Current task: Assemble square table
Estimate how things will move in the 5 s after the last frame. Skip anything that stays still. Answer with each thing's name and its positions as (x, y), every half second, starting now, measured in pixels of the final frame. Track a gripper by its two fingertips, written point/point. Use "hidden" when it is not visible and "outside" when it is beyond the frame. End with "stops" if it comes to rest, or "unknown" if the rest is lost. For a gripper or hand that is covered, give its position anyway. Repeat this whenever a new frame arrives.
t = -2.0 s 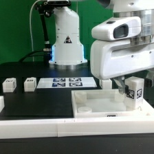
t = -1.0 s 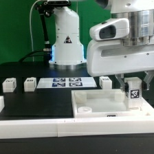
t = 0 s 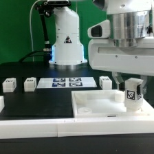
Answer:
gripper: (126, 91)/(138, 93) (122, 90)/(152, 92) (122, 92)/(151, 89) (125, 94)/(150, 88) (126, 94)/(146, 87) (131, 93)/(141, 89) (130, 92)/(142, 90) (127, 93)/(140, 94) (126, 92)/(138, 94) (124, 90)/(152, 94) (124, 92)/outside

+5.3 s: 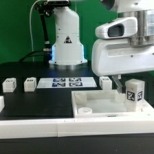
gripper: (125, 93)/(153, 89) (125, 94)/(148, 88) (132, 92)/(142, 90) (130, 92)/(143, 91) (128, 92)/(141, 93) (127, 91)/(139, 94) (122, 90)/(145, 95) (124, 90)/outside (127, 92)/outside (126, 94)/(147, 89) (131, 93)/(141, 91)

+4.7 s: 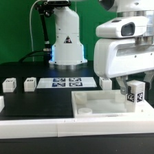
gripper: (126, 94)/(146, 89) (131, 93)/(141, 91) (129, 92)/(143, 92) (129, 91)/(142, 93) (129, 91)/(140, 93) (126, 89)/(147, 94) (125, 90)/outside (125, 93)/(153, 90) (124, 94)/(148, 89) (130, 93)/(141, 91) (129, 92)/(142, 91)

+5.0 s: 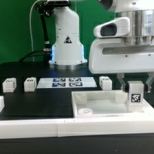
white table leg: (136, 97) (131, 97) (127, 97) stops
white square tabletop: (109, 106) (106, 106) (103, 105) stops
gripper: (129, 92)/(142, 91) (126, 91)/(140, 93) (120, 91)/(133, 93) (114, 79)/(143, 81) (111, 78)/(140, 79) (104, 80)/(133, 80) (103, 78)/(129, 77) (99, 71)/(122, 70) (98, 73)/(119, 71) (100, 75)/(119, 73) (99, 75)/(118, 73)

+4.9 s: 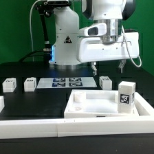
white table leg: (106, 83) (106, 83) (106, 83) (106, 83) (106, 83) (106, 83) (105, 83) (104, 82) (102, 72) (100, 64) (100, 62)
gripper: (99, 75)/(118, 73) (99, 75)/(118, 73) (97, 76)/(117, 75) (95, 76)/(114, 76) (96, 80)/(114, 80) (96, 82)/(114, 82) (100, 82)/(109, 82) (99, 79)/(107, 79) (95, 61)/(104, 61) (94, 63)/(103, 62) (95, 55)/(105, 54)

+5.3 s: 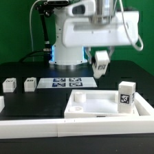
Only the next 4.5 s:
white table leg: (101, 64) (96, 66) (91, 68) (77, 65) (76, 69) (71, 72) (71, 75) (74, 79) (78, 84) (77, 89)
gripper: (95, 60)/(105, 59) (89, 67)/(100, 66) (84, 66)/(95, 66) (69, 62)/(81, 62) (68, 67)/(81, 66) (64, 69)/(77, 69) (64, 72)/(77, 72) (66, 76)/(79, 77) (70, 81)/(83, 81) (69, 86)/(82, 87)

